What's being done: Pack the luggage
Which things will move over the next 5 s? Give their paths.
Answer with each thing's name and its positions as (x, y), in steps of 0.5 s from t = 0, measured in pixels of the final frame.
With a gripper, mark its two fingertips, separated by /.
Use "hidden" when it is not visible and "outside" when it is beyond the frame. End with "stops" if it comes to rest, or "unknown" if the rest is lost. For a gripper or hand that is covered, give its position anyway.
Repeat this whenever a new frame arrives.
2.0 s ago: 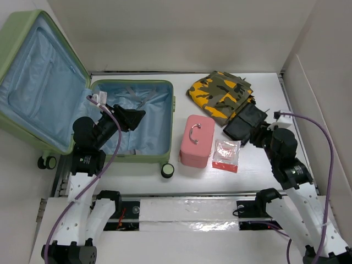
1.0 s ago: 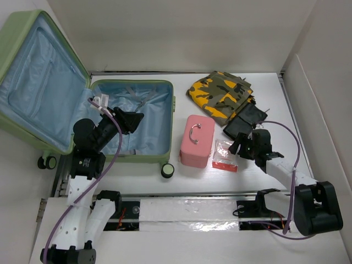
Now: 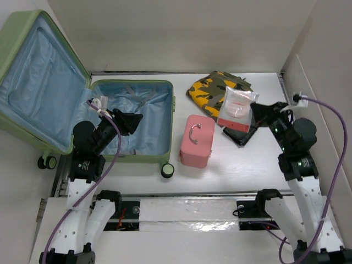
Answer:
clear plastic bag with red strip: (237, 109) (128, 137) (102, 144) stops
black pouch: (245, 124) (245, 124) (245, 124) (245, 124) (254, 118) (173, 97) (130, 127) (125, 135) stops
pink case with metal handle: (197, 141) (197, 141) (197, 141) (197, 141) (197, 141) (197, 141) (197, 141) (197, 141) (197, 141) (198, 141) (198, 131)
robot's left gripper: (134, 113)/(141, 114) (124, 112)/(132, 111) (125, 112)/(134, 112) (127, 113)/(136, 113) stops
robot's right gripper: (251, 103)/(251, 103) (160, 97)/(171, 96) (252, 112)/(261, 120) (250, 123)/(258, 132) (258, 125)/(258, 125) (191, 76)/(195, 76) (204, 96)/(204, 96) (230, 109)/(240, 113) (201, 117)/(201, 117) (190, 136)/(193, 135) (210, 131)/(210, 131)

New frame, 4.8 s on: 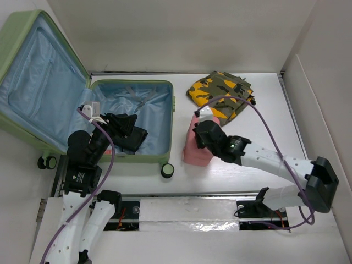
black pouch: (125, 135) (125, 135) (125, 135) (124, 135) (123, 134) (119, 133) stops
pink case with metal handle: (201, 140) (191, 114) (142, 114) (106, 126) (113, 123) (125, 113) (141, 108) (147, 107) (147, 107) (147, 107) (145, 109)
folded camouflage garment: (221, 97) (221, 97) (221, 97) (221, 97) (221, 97) (221, 97) (225, 108) (227, 116) (227, 116) (226, 108) (165, 99)
robot's left gripper: (127, 113)/(136, 114) (128, 114)/(137, 114) (120, 112)/(129, 112) (120, 110)/(131, 110) (157, 98)/(161, 98) (201, 102)/(213, 100) (201, 111)/(216, 107) (197, 125)/(211, 120) (204, 123)/(214, 119) (212, 110)/(214, 110) (142, 72)/(143, 71)
robot's right gripper: (199, 134)/(199, 134) (206, 111)/(206, 111) (129, 97)/(133, 95) (170, 96)/(170, 96) (234, 100)/(248, 105) (238, 102)/(241, 105) (242, 116)/(242, 116) (242, 122)/(249, 129) (250, 115)/(259, 120) (245, 109)/(255, 110) (239, 117)/(249, 118)

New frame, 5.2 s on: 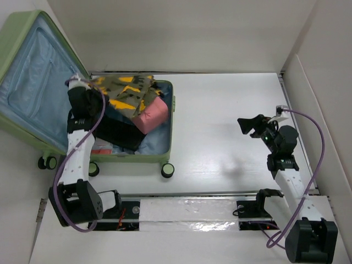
green hard-shell suitcase: (83, 100) (83, 100) (83, 100) (83, 100) (83, 100) (83, 100) (84, 100) (129, 103) (152, 111) (158, 114) (158, 114)
clear plastic bag with red strip: (102, 144) (102, 144) (102, 144) (102, 144) (102, 144) (102, 144) (102, 144) (109, 141) hidden hidden hidden
folded camouflage garment: (126, 95) (121, 100) (119, 107) (117, 110) (115, 114) (115, 114) (115, 114) hidden hidden hidden hidden
robot's left gripper: (107, 97)/(108, 95) (105, 121)/(106, 120) (106, 132)/(110, 128) (77, 111)/(78, 109) (41, 153)/(48, 133) (30, 141)/(34, 129) (34, 131)/(36, 128) (131, 125)/(135, 126) (154, 126)/(170, 128) (125, 122)/(129, 120) (147, 63)/(155, 60)
robot's right gripper: (238, 118)/(248, 119) (237, 119)/(246, 119) (236, 119)/(246, 119) (240, 120)/(240, 120) (233, 122)/(237, 121) (230, 122)/(233, 121) (229, 123)/(232, 122) (226, 125)/(230, 124) (229, 123)/(233, 122) (233, 122)/(233, 122) (235, 121)/(235, 121)

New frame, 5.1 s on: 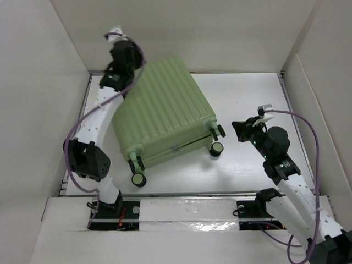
green hard-shell suitcase: (158, 114) (158, 114) (159, 113) (167, 111) (177, 113) (180, 113) (182, 112) (182, 112) (182, 112) (180, 111) (175, 109)
robot's left gripper: (131, 59)/(139, 55) (96, 61)/(108, 53) (118, 84)/(127, 78) (111, 109)/(118, 101) (134, 139)/(145, 135) (138, 145)/(149, 142) (125, 134)/(136, 125) (107, 78)/(115, 66) (114, 80)/(122, 70) (132, 92)/(139, 85) (122, 113)/(127, 103)
robot's right gripper: (233, 122)/(233, 122) (201, 152)/(201, 152) (201, 142)/(201, 142) (214, 122)/(214, 122) (220, 91)/(220, 91) (207, 81)/(220, 79) (240, 62)/(241, 62) (237, 130)/(237, 130) (233, 135)/(233, 135) (229, 133)/(229, 133) (223, 116)/(223, 116)

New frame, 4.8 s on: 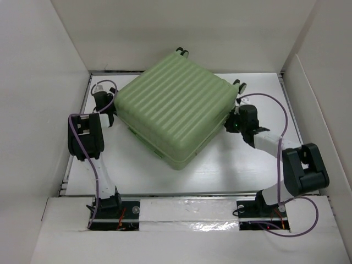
robot's left gripper: (125, 105)/(131, 96) (117, 110)/(122, 99) (107, 71)/(109, 69) (196, 143)/(197, 144) (172, 158)/(180, 158) (175, 159)/(182, 160) (182, 151)/(189, 153) (186, 148)/(194, 149) (175, 139)/(186, 141) (93, 94)/(99, 85) (118, 108)/(123, 101)
robot's right gripper: (224, 124)/(224, 124) (224, 102)/(225, 102) (234, 92)/(235, 92) (223, 140)/(223, 140) (212, 145)/(216, 142) (208, 143)/(210, 140) (208, 143)/(208, 143) (203, 161)/(203, 161) (187, 158)/(187, 158) stops

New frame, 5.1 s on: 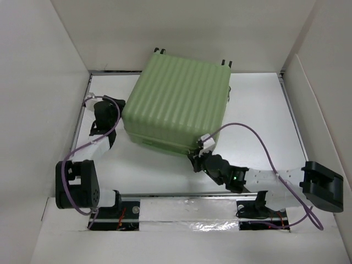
green hard-shell suitcase: (178, 104) (197, 108) (213, 113) (225, 110) (225, 110) (225, 110) (225, 110) (218, 110) (182, 101) (180, 103) (191, 102)
robot's left gripper: (120, 109)/(125, 101) (138, 130)/(143, 125) (171, 140)/(176, 137) (175, 137)/(187, 131) (156, 85)/(168, 74) (165, 76)/(178, 66) (173, 72)/(177, 63) (157, 78)/(158, 71) (117, 110)/(119, 104) (120, 127)/(124, 122) (141, 131)/(147, 129)
robot's right gripper: (187, 155)/(187, 155) (149, 159)/(149, 159) (189, 169)/(189, 169) (196, 165)/(196, 165) (200, 167)/(200, 167) (198, 167)/(198, 167) (199, 166)/(199, 166) (203, 167)/(203, 167) (216, 147)/(216, 147) (187, 149)/(187, 149) (204, 132)/(204, 132)

